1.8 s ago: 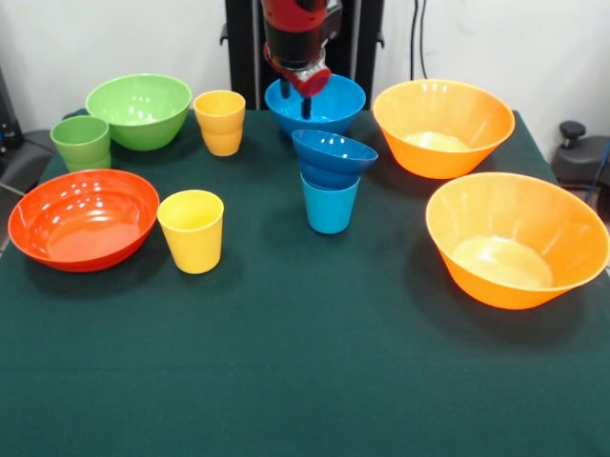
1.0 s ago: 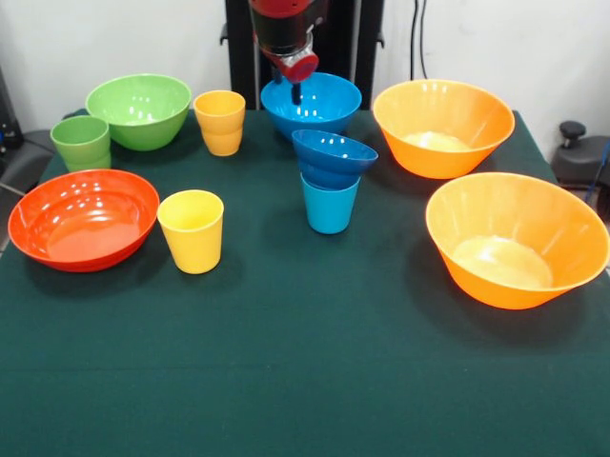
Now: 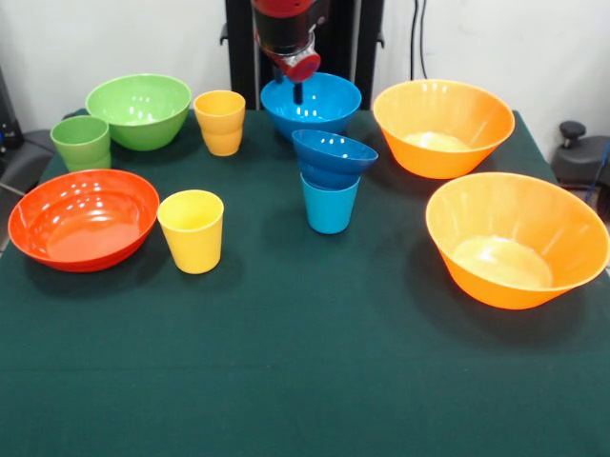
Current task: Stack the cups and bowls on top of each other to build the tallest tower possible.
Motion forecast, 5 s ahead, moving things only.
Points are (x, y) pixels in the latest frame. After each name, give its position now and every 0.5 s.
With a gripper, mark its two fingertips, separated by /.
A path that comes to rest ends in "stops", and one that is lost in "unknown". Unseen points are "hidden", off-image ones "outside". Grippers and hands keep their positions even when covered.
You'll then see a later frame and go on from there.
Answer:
robot gripper: (278, 82)/(298, 103) (278, 82)/(298, 103) (275, 86)/(294, 108) (271, 90)/(290, 111) (266, 90)/(285, 111) (258, 87)/(278, 108) (254, 85)/(275, 106) (258, 85)/(279, 105) (264, 85)/(285, 105) (270, 85)/(291, 104) (272, 88)/(292, 108)

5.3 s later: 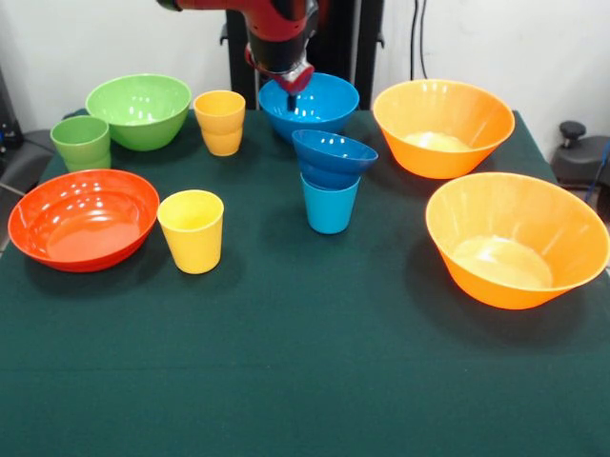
robot gripper: (272, 90)/(292, 110) (268, 96)/(288, 116) (267, 98)/(287, 118) (270, 98)/(290, 118) (270, 98)/(290, 118) (270, 98)/(290, 118) (269, 98)/(289, 118) (269, 98)/(288, 118) (269, 98)/(287, 118) (269, 101)/(285, 117) (269, 103)/(282, 114)

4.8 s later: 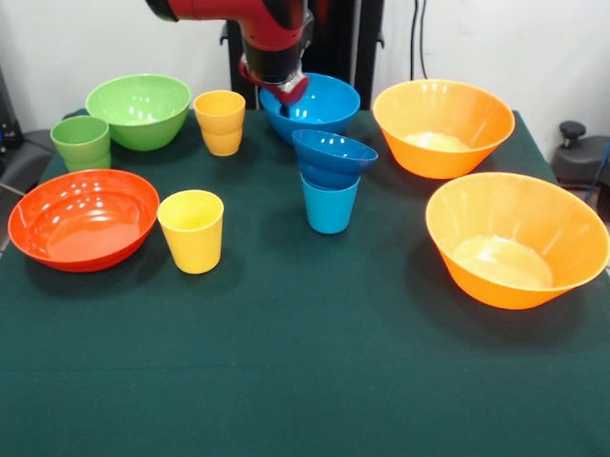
large blue bowl: (310, 109) (310, 112) (309, 113) (309, 115) (309, 117) (307, 119) (304, 121) (304, 122) (313, 116) (332, 97) (334, 90)
robot gripper: (269, 102)/(284, 115) (269, 105)/(280, 113) (268, 109)/(276, 114) (268, 112)/(274, 115) (267, 113)/(273, 116) (265, 114)/(270, 117) (263, 115)/(268, 118) (266, 113)/(269, 116) (281, 101)/(285, 104) (301, 79)/(305, 83) (304, 72)/(308, 76)

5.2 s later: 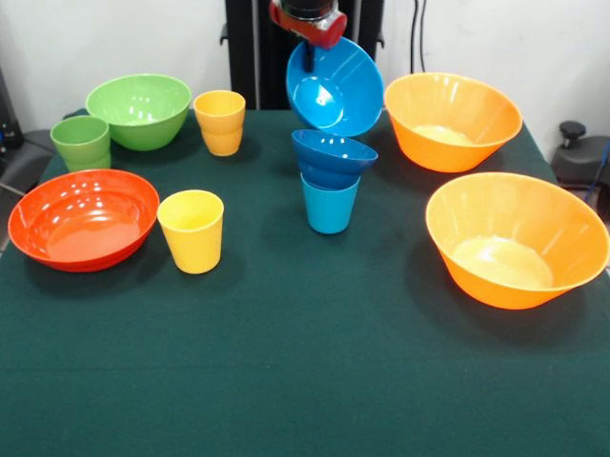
large blue bowl: (335, 87) (330, 86) (324, 88) (323, 88) (320, 89) (314, 87) (309, 79) (311, 78) (303, 71) (294, 63) (288, 62)
robot gripper: (305, 69)/(309, 72) (299, 70)/(303, 73) (293, 70)/(296, 74) (292, 70)/(295, 74) (290, 70)/(294, 74) (284, 69)/(288, 72) (278, 60)/(282, 64) (280, 59)/(284, 63) (274, 51)/(277, 55) (265, 42)/(269, 46) (259, 41)/(263, 45)

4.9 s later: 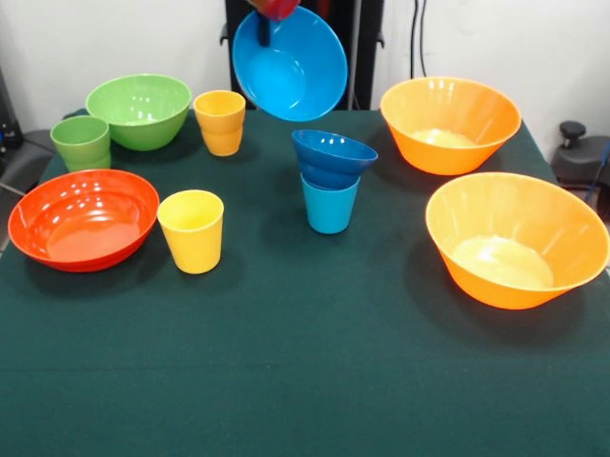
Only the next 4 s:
large blue bowl: (290, 63) (283, 60) (277, 53) (279, 50) (288, 50) (303, 53) (304, 56) (282, 49) (230, 20)
robot gripper: (260, 42)/(264, 46) (254, 39)/(257, 43) (247, 33)/(251, 37) (247, 30)/(251, 34) (254, 31)/(258, 35) (267, 36)/(271, 40) (268, 40)/(272, 44) (246, 32)/(250, 36) (201, 6)/(204, 9)

